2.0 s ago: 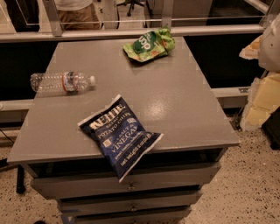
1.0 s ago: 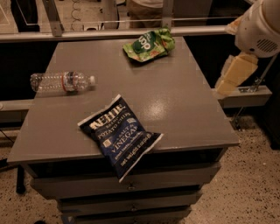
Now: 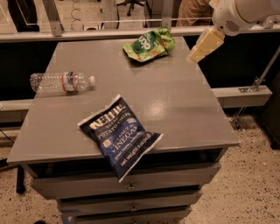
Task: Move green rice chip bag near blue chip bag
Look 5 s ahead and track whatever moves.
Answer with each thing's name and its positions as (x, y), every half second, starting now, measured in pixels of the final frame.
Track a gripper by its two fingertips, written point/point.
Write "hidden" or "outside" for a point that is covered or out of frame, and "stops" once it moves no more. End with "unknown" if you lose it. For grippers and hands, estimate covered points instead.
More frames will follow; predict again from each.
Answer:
robot gripper: (189, 60)/(210, 3) (179, 72)/(208, 35) (170, 72)/(204, 50) (166, 65)/(201, 53) (166, 57)/(202, 48) (165, 50)/(200, 41) (160, 45)/(194, 30) (160, 45)/(193, 29) (164, 46)/(193, 28) (165, 51)/(192, 28) (163, 55)/(187, 30)

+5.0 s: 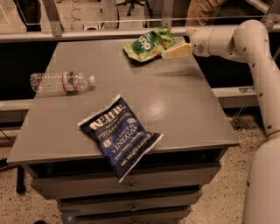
green rice chip bag: (149, 45) (149, 45) (147, 45) (145, 45) (142, 45) (146, 46) (151, 46) (161, 48) (170, 56) (170, 66) (167, 76)
robot gripper: (163, 55)/(187, 30) (162, 58)/(185, 29) (161, 56)/(180, 31) (159, 52)/(173, 33) (157, 48)/(165, 35) (162, 43)/(167, 34) (167, 39)/(171, 31) (176, 39)/(181, 32) (186, 45)/(190, 37) (188, 55)/(192, 47) (187, 64)/(192, 56)

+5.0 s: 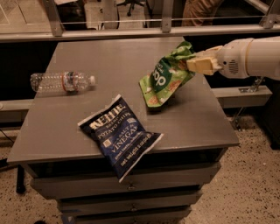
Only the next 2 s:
green rice chip bag: (167, 76) (160, 82) (155, 86) (154, 88) (156, 92)
robot gripper: (187, 64)/(192, 56) (181, 71)/(186, 63) (176, 75)/(181, 67) (172, 79)/(183, 66) (166, 88)/(194, 61)

